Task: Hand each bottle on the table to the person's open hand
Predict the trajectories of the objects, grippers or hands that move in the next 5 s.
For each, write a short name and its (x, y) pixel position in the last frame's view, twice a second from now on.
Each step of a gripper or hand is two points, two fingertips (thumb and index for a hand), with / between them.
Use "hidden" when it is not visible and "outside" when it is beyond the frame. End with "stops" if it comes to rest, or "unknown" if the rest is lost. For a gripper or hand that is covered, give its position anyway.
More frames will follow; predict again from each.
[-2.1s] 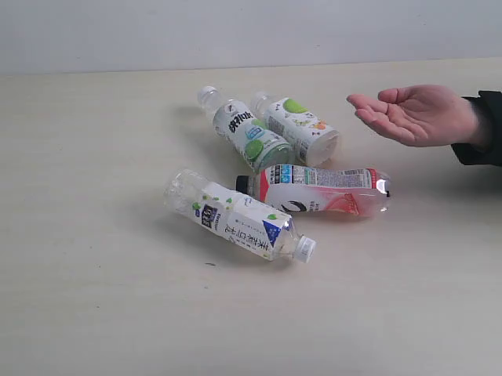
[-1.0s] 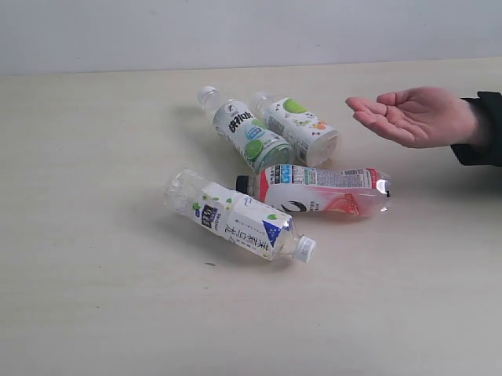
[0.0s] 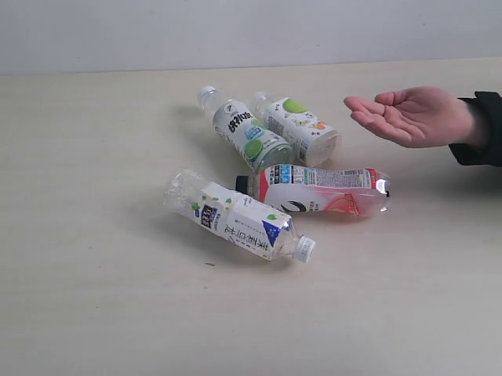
clear bottle with white and blue label: (238, 217) (238, 217) (238, 217) (238, 217) (238, 220) (238, 221) (238, 221) (213, 249) (306, 148) (415, 45) (416, 44)
person's hand: (375, 98)/(344, 99) (375, 97)/(344, 99) (374, 98)/(343, 100) (374, 100)/(342, 102) (373, 100)/(341, 102) (371, 101)/(340, 102) (369, 102)/(338, 103) (369, 102)/(338, 103) (370, 102)/(338, 104) (370, 104)/(338, 107) (372, 106)/(341, 110)
robot's left gripper: outside (83, 102)/(83, 103) (207, 137)/(180, 188) (232, 173)/(205, 225) (234, 191)/(208, 240) (234, 196)/(209, 245) (229, 206)/(206, 254) (196, 233)/(174, 270) (273, 121)/(302, 165) (444, 44)/outside (450, 101)/(496, 54)

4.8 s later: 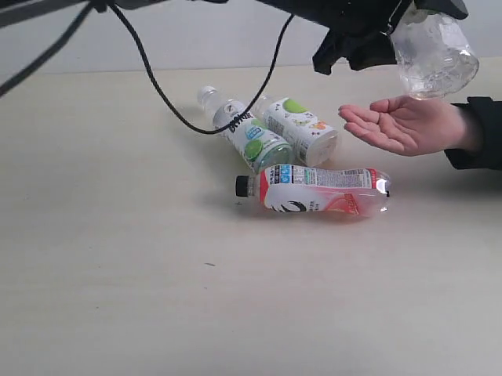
clear bottle with white and blue label: (420, 33) (411, 62) (403, 91) (397, 114) (399, 114) (401, 114) (407, 115) (420, 105) hidden hidden hidden
person's hand: (370, 106)/(340, 109) (374, 107)/(343, 113) (378, 109)/(346, 116) (381, 110)/(349, 120) (382, 110)/(351, 122) (383, 111)/(353, 125) (397, 104)/(356, 128) (413, 83)/(373, 91) outside outside outside
robot's left gripper: (433, 65)/(494, 23) (419, 129)/(462, 93) (394, 145)/(445, 118) (406, 159)/(457, 133) (411, 158)/(464, 130) (411, 157)/(464, 130) (404, 161)/(473, 126) (371, 132)/(447, 104) (310, 65)/(369, 69) (268, 106)/(269, 106) (245, 140)/(245, 141)

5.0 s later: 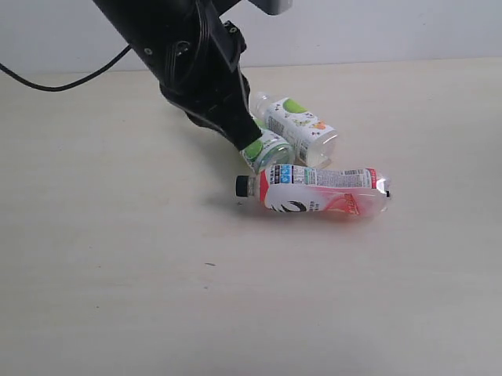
pink bottle with black cap: (315, 190) (315, 190) (315, 190) (315, 190) (315, 190) (315, 190) (315, 190) (315, 190) (315, 199) (328, 182) (376, 117)
person's hand: outside outside outside (382, 54)/(347, 62) (376, 62)/(342, 70) (376, 65)/(343, 70) (377, 67)/(344, 70) (374, 69)/(345, 69) (370, 73)/(345, 71) (375, 75)/(347, 76) (377, 85)/(344, 87)
robot's left gripper: (245, 140)/(245, 141) (219, 79)/(219, 79) (175, 72)/(175, 72) (198, 108)/(198, 108) (236, 152)/(236, 153) (296, 172)/(296, 173) (318, 160)/(317, 211) (334, 163)/(334, 213) (329, 186)/(329, 232) (320, 193)/(323, 231) (364, 121)/(407, 145)

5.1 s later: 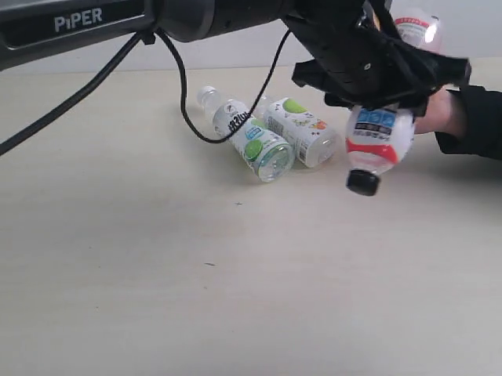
pink bottle with black cap: (390, 98) (396, 69) (400, 92) (396, 99) (397, 99) (403, 99) (409, 97) (435, 90) hidden hidden hidden
person's hand: (376, 88)/(343, 90) (375, 92)/(340, 96) (376, 94)/(339, 104) (380, 94)/(336, 110) (381, 94)/(335, 113) (384, 92)/(336, 114) (392, 88)/(342, 114) (408, 72)/(365, 89) outside outside outside
robot's left gripper: (381, 115)/(434, 124) (410, 89)/(453, 55) (415, 113)/(455, 84) (410, 122)/(451, 95) (406, 126)/(455, 94) (405, 126)/(456, 95) (391, 114)/(446, 85) (378, 78)/(391, 76) (295, 65)/(295, 65) (180, 92)/(180, 92) (152, 95)/(152, 95)

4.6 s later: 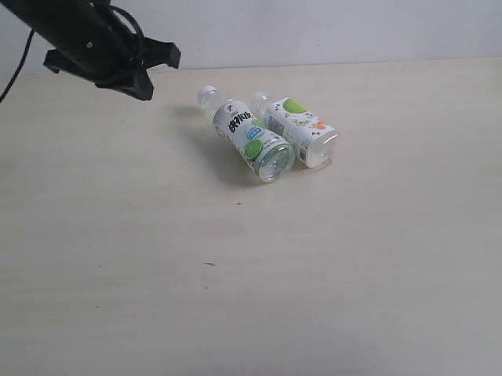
clear bottle with green lime label: (248, 135) (248, 135) (248, 135) (248, 135) (248, 135) (248, 135) (248, 135) (246, 136) (247, 125) (288, 86) (399, 110)
person's hand: outside outside outside (470, 146)/(453, 158) (369, 151)/(333, 162) (368, 144)/(333, 152) (367, 145)/(333, 151) (366, 146)/(334, 152) stops
robot's left gripper: (161, 97)/(162, 97) (150, 87)/(150, 87) (162, 43)/(162, 43) (225, 101)/(225, 102) (244, 106)/(219, 136) (261, 100)/(223, 151) (275, 103)/(237, 155) (274, 115)/(238, 166) (268, 126)/(247, 157) (291, 65)/(309, 105) (394, 119)/(454, 81)

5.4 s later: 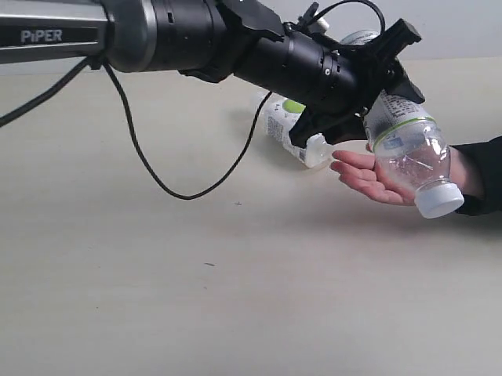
clear bottle with green lime label: (398, 128) (404, 151) (403, 161) (407, 169) (422, 171) (433, 168) hidden hidden hidden hidden hidden
person's hand: (366, 146)/(333, 154) (373, 147)/(333, 159) (375, 148)/(333, 165) (380, 147)/(333, 168) (382, 148)/(338, 171) (380, 152)/(344, 175) outside outside outside outside (404, 125)/(372, 151)
robot's left gripper: (394, 144)/(443, 110) (399, 171)/(448, 144) (396, 186)/(444, 158) (392, 191)/(450, 161) (387, 193)/(453, 163) (325, 111)/(372, 93) (246, 60)/(247, 60) (112, 66)/(113, 66) (30, 68)/(31, 68) (42, 115)/(43, 115) (57, 130)/(58, 130)

